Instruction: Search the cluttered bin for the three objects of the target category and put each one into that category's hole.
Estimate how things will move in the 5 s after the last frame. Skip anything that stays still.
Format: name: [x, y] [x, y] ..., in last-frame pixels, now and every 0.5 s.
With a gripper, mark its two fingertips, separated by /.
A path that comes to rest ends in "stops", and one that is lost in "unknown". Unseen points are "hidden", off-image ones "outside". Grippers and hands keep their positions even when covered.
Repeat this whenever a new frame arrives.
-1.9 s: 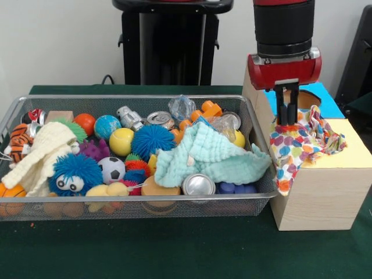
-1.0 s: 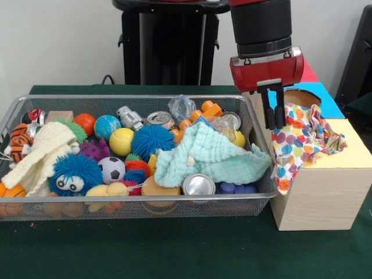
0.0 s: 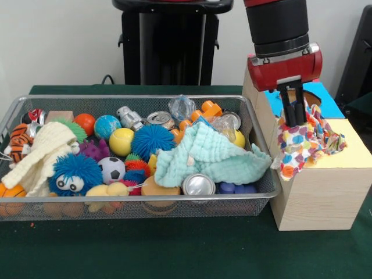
colorful polka-dot crumpled paper: [306, 140] [311, 135] [312, 130] [320, 121] [330, 122] [338, 128] [332, 149] [312, 162] [307, 163] [306, 162] [316, 154]
gripper: [294, 125]/[294, 125] [299, 129]/[299, 129] [303, 134]/[303, 134] [323, 132]/[323, 132] [337, 135]/[337, 135] [347, 148]/[347, 148] [350, 158]/[350, 158] [323, 192]/[323, 192] [299, 200]/[299, 200] [278, 183]/[278, 183] [262, 138]/[262, 138]

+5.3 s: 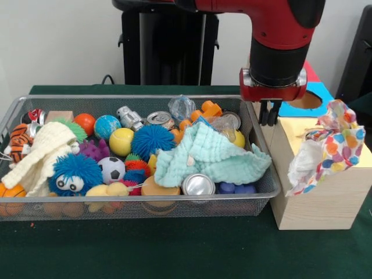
gripper: [264, 125]/[264, 125] [267, 122]/[267, 122] [292, 104]/[292, 104] [316, 85]/[316, 85] [331, 77]/[331, 77] [351, 78]/[351, 78] [352, 101]/[352, 101] [341, 123]/[341, 123] [339, 136]/[339, 136] [345, 138]/[345, 138] [343, 143]/[343, 143]

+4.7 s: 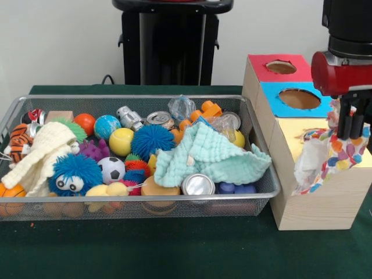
colorful polka-dot crumpled paper: [332, 148] [334, 154] [332, 158] [330, 154] [329, 142] [331, 140] stops
gripper: [346, 139]/[346, 139] [341, 145]/[341, 145] [331, 150]/[331, 150] [319, 152]/[319, 152] [310, 132]/[310, 132] [318, 116]/[318, 116] [320, 116]/[320, 116] [329, 65]/[329, 65] [350, 19]/[350, 19] [362, 15]/[362, 15] outside

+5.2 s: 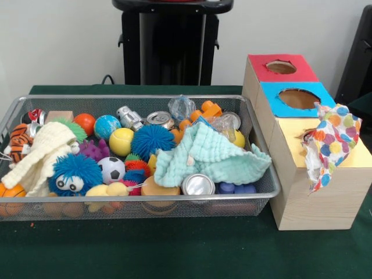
gripper: outside outside outside outside [339, 109]/[339, 109] [325, 118]/[325, 118] [320, 125]/[320, 125] [323, 130]/[323, 130] [324, 132]/[324, 132] [327, 134]/[327, 134] [323, 141]/[323, 141]

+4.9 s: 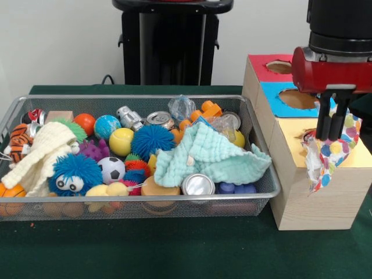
colorful polka-dot crumpled paper: [332, 141] [332, 141] [332, 141] [332, 141] [331, 141] [328, 142] [321, 141] [321, 125] [327, 122] [330, 146] [329, 161]
gripper: [325, 139]/[325, 139] [322, 145]/[322, 145] [326, 142]/[326, 142] [335, 137]/[335, 137] [345, 136]/[345, 136] [330, 144]/[330, 144] [316, 144]/[316, 144] [316, 132]/[316, 132] [327, 121]/[327, 121] [349, 149]/[349, 149] [345, 177]/[345, 177]

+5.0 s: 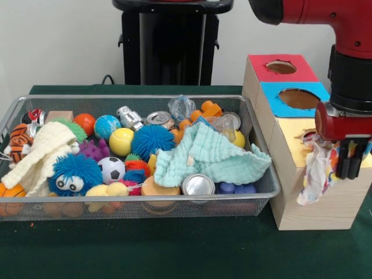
colorful polka-dot crumpled paper: [329, 162] [328, 160] [325, 156] [323, 151] [316, 133] [320, 133] [323, 134] [325, 141] [325, 147] stops
gripper: [344, 178]/[344, 178] [343, 172]/[343, 172] [343, 167]/[343, 167] [342, 162]/[342, 162] [324, 140]/[324, 140] [323, 141]/[323, 141] [332, 146]/[332, 146] [324, 156]/[324, 156] [316, 166]/[316, 166] [316, 167]/[316, 167] [317, 163]/[317, 163]

